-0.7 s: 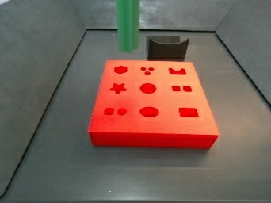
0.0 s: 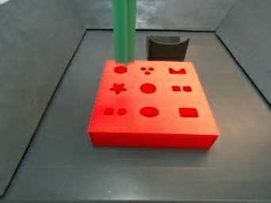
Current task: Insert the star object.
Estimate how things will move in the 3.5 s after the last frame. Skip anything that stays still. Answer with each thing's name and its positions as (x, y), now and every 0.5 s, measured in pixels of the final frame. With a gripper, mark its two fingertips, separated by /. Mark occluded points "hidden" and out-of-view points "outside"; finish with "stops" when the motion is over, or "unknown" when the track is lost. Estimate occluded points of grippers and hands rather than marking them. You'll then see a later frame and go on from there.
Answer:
green star peg: (124, 24) (122, 35) (119, 46) (117, 56) (114, 64) (114, 71) (114, 77) (115, 83)
red block with shaped holes: (152, 103) (152, 103) (152, 103) (151, 103) (148, 104) (148, 105) (148, 107) (148, 109)
robot gripper: outside outside outside (105, 39)/(128, 44) (103, 47)/(125, 52) (103, 54)/(125, 60) (103, 60)/(125, 67) (103, 67)/(124, 73)

